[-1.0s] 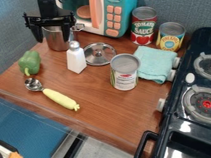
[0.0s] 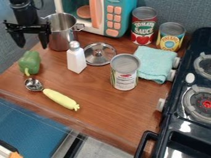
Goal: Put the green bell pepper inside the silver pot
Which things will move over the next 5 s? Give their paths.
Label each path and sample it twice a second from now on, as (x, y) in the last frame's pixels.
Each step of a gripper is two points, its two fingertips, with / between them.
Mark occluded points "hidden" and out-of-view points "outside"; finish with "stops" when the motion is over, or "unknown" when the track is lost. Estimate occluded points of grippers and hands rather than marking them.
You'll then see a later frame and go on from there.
green bell pepper: (30, 63) (30, 63) (30, 63) (30, 63) (31, 62) (36, 49) (42, 29) (49, 14) (59, 19) (58, 26) (57, 33)
black robot gripper: (22, 47)/(45, 48) (21, 52)/(44, 53) (21, 56)/(43, 58) (21, 58)/(42, 60) (23, 58)/(42, 60) (27, 45)/(46, 46) (33, 25)/(53, 26) (40, 10)/(60, 10) (50, 15)/(69, 15) (51, 16)/(70, 16) (52, 17)/(72, 17)

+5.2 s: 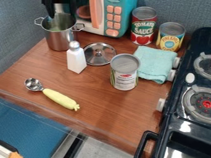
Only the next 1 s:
black robot gripper: (52, 17)/(73, 17) (45, 16)/(67, 16) (41, 15)/(64, 15)

